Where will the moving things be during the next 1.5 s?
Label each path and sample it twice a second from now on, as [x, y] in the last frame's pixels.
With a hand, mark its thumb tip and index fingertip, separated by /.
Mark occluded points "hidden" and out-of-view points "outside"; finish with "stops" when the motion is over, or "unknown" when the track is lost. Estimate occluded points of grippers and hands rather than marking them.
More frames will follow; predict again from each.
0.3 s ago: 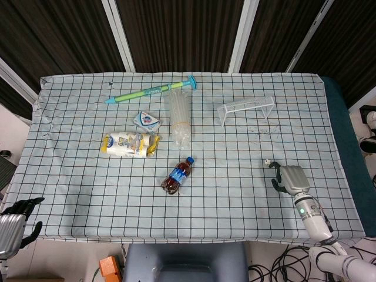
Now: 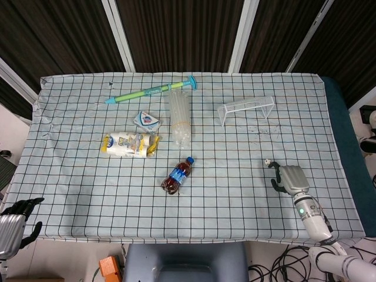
miniature soccer ball: [268, 162] [268, 162] [258, 142] [251, 129]
right robot hand: [272, 179]/[269, 167] [274, 179]/[270, 167] [272, 177]/[270, 153] [273, 177]/[270, 152]

